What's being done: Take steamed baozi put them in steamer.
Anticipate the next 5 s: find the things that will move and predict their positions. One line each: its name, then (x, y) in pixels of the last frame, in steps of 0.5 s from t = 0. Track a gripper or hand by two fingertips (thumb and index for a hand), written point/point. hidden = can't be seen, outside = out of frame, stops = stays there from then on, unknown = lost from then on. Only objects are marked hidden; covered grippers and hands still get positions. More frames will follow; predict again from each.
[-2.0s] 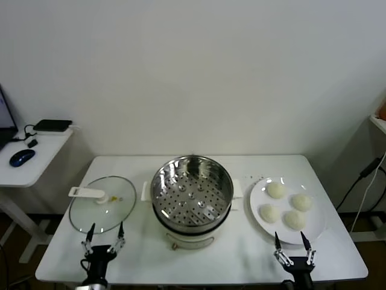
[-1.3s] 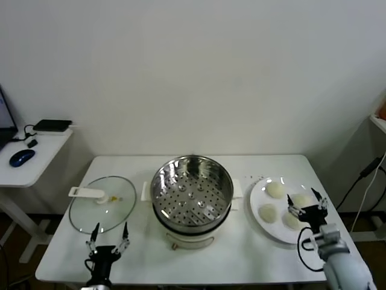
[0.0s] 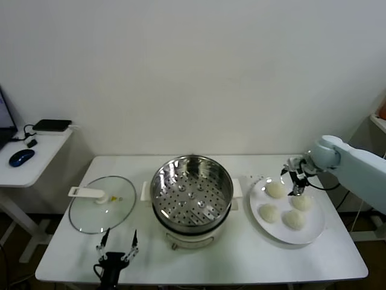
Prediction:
white baozi: (276, 190) (275, 190) (274, 190) (273, 188) (263, 164) (229, 153) (199, 161) (194, 168) (190, 175) (188, 179) (188, 179)
human hand: outside (19, 149)/(27, 158) (27, 147)/(34, 153) (28, 147)/(34, 153) (27, 147)/(34, 153) (27, 147)/(33, 153) (28, 147)/(33, 153) outside outside outside outside
robot's right gripper: (282, 173)/(288, 193) (274, 176)/(281, 194) (272, 179)/(279, 197) (273, 179)/(279, 194) (259, 151)/(268, 166) (215, 147)/(231, 159) (184, 159)/(204, 165) (179, 174)/(198, 177) (175, 171)/(197, 175) (182, 165)/(205, 171) (220, 161)/(243, 174)

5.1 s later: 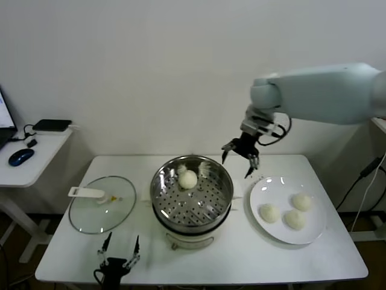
white baozi: (269, 213) (269, 213) (269, 213) (269, 213) (269, 213) (269, 210) (264, 195) (233, 173) (189, 170) (176, 181) (172, 192)
robot's right gripper: (227, 161)/(248, 178) (260, 178)/(269, 200) (266, 189)/(273, 209) (269, 198)/(275, 218) (270, 201)/(276, 220) (271, 202)/(276, 217) (270, 184)/(275, 201) (237, 160)/(242, 177) (189, 157)/(193, 174) (171, 172)/(175, 188) (172, 182)/(176, 197)

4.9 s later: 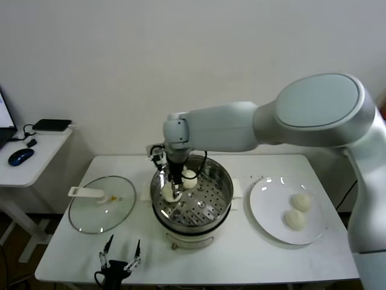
white baozi: (295, 219) (295, 219) (295, 219) (295, 219) (295, 219) (295, 219) (293, 215) (290, 206) (265, 191) (223, 185) (189, 193)
robot's right gripper: (172, 181)/(176, 196) (175, 178)/(181, 198) (216, 166)/(226, 186) (278, 180)/(291, 200) (294, 194)/(306, 215) (293, 204)/(304, 224) (291, 209)/(301, 227) (290, 206)/(299, 222) (261, 175)/(276, 190) (216, 173)/(236, 183) (182, 187)/(202, 194)

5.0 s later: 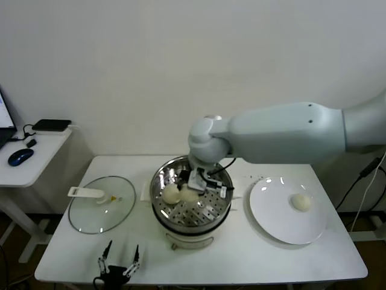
white baozi: (189, 193) (186, 207) (189, 211) stops
white baozi: (302, 202) (302, 202) (302, 202) (302, 202) (302, 202) (302, 202) (302, 202) (302, 202) (300, 201) (297, 193) (273, 178)
robot's right gripper: (182, 187)/(202, 194) (177, 201)/(197, 206) (177, 200)/(202, 207) (208, 182)/(231, 193) (261, 172)/(278, 190) (293, 179)/(308, 197) (301, 185)/(313, 204) (299, 189)/(309, 207) (300, 192)/(308, 208) (300, 188)/(307, 202) (278, 170)/(285, 185)

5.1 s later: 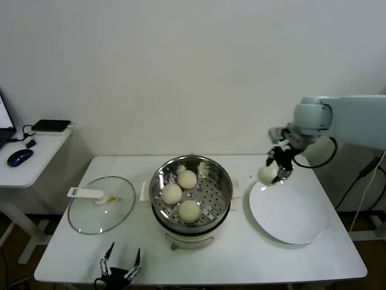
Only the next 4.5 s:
white baozi: (268, 175) (235, 181) (209, 186) (208, 189) stops
robot's right gripper: (272, 167)/(278, 183) (227, 162)/(232, 179) (211, 176)/(215, 192) (210, 182)/(214, 198) (214, 170)/(218, 192) (223, 155)/(218, 178) (225, 138)/(211, 160) (254, 143)/(231, 156) (292, 223)/(268, 226) (304, 243)/(278, 245)

